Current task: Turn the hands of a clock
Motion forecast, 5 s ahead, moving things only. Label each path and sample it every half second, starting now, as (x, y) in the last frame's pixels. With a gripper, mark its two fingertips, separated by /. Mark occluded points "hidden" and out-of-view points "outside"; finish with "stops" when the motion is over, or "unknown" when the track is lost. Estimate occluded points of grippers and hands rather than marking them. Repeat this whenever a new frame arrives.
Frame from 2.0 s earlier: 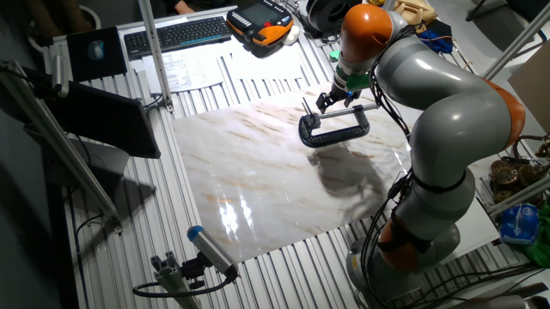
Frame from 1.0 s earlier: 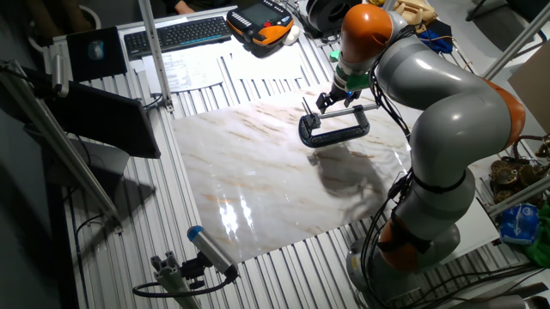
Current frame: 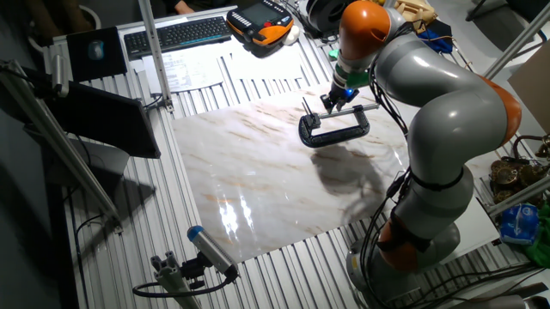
gripper: (328, 112)/(337, 110) (332, 111)/(332, 111) (329, 112)/(329, 112) (325, 113)/(325, 113) (322, 114)/(322, 114) (320, 112)/(320, 112) stops

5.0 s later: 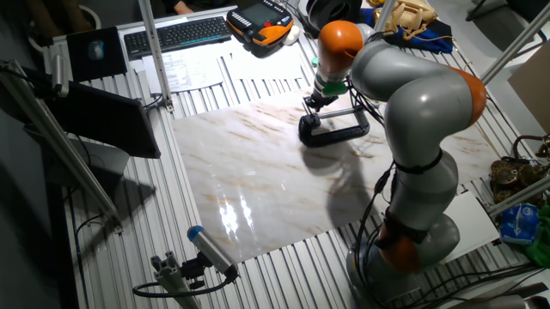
gripper: (316, 110)/(316, 110) (310, 110)/(310, 110) (307, 111)/(307, 111) (305, 111)/(305, 111) (304, 111)/(304, 111) stops

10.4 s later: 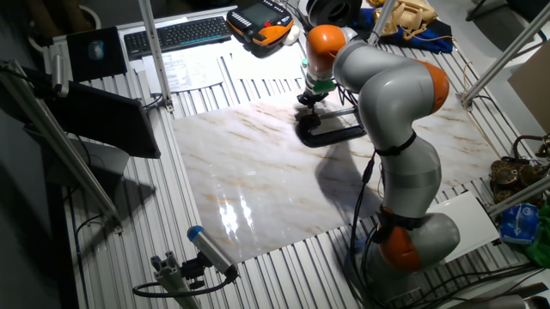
gripper: (308, 106)/(308, 106) (310, 106)/(310, 106) (312, 106)/(312, 106) (314, 106)/(314, 106) (316, 107)/(316, 107) (317, 108)/(317, 108) (318, 108)/(318, 108) (319, 109)/(319, 109) stops

